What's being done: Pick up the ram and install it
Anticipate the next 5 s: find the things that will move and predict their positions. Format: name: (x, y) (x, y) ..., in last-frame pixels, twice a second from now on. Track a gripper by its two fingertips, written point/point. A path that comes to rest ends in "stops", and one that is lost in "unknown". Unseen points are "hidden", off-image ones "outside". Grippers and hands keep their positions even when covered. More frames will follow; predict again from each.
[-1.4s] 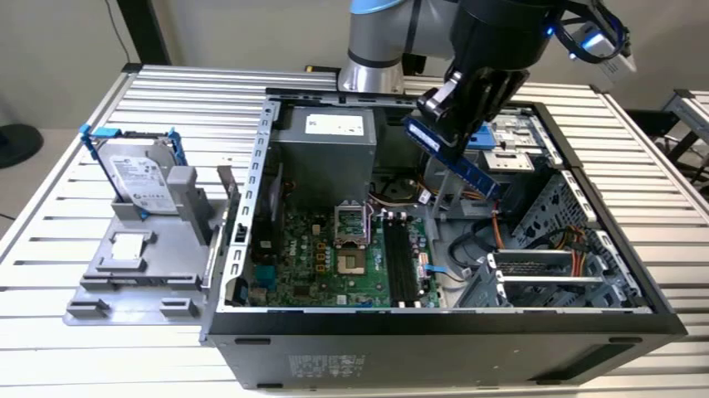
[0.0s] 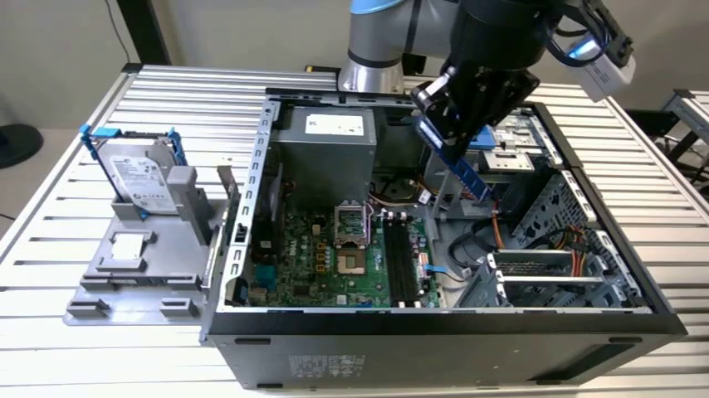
RAM stick: (454, 159) (455, 160) (455, 161) (454, 161) (455, 162) (455, 163) (455, 163) (454, 165) (454, 170) stops

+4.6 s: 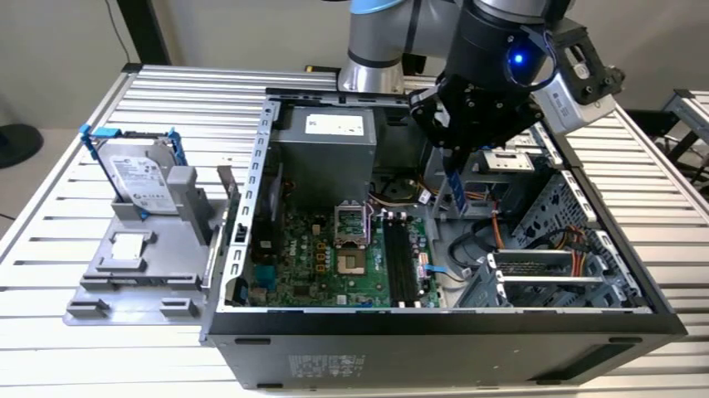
RAM stick: (453, 175) (453, 175) (454, 176) (456, 179) (455, 184) (453, 189) (451, 194) (448, 200) (445, 205) (443, 210) (440, 214)
gripper: (452, 169)/(452, 169) (452, 169)/(452, 169) (452, 170)/(452, 170) (454, 173)/(454, 173) (454, 178)/(454, 178) (453, 183)/(453, 183) (451, 188)/(451, 188) (448, 193)/(448, 193) (445, 198)/(445, 198) (442, 203)/(442, 203) (439, 207)/(439, 207)

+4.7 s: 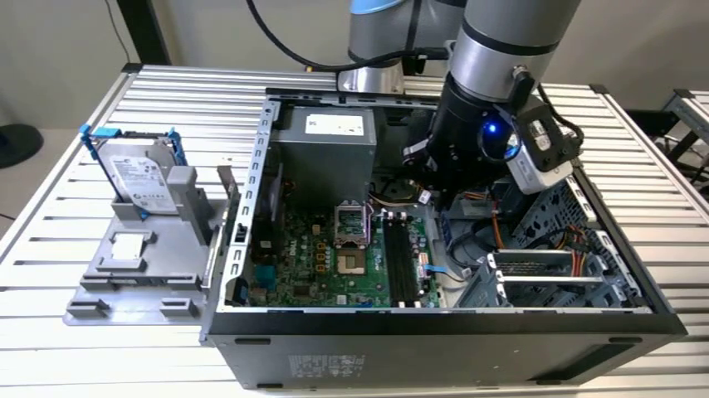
RAM stick: (442, 211) (439, 216) (436, 221) (434, 225) (431, 231) (428, 238) (424, 244) (421, 248) (420, 250) (418, 253) (415, 256)
gripper: (441, 205)/(441, 205) (439, 209)/(439, 209) (437, 214)/(437, 214) (435, 218)/(435, 218) (433, 223)/(433, 223) (429, 230)/(429, 230) (425, 238)/(425, 238) (422, 241)/(422, 241) (421, 242)/(421, 242) (418, 244)/(418, 244) (416, 247)/(416, 247)

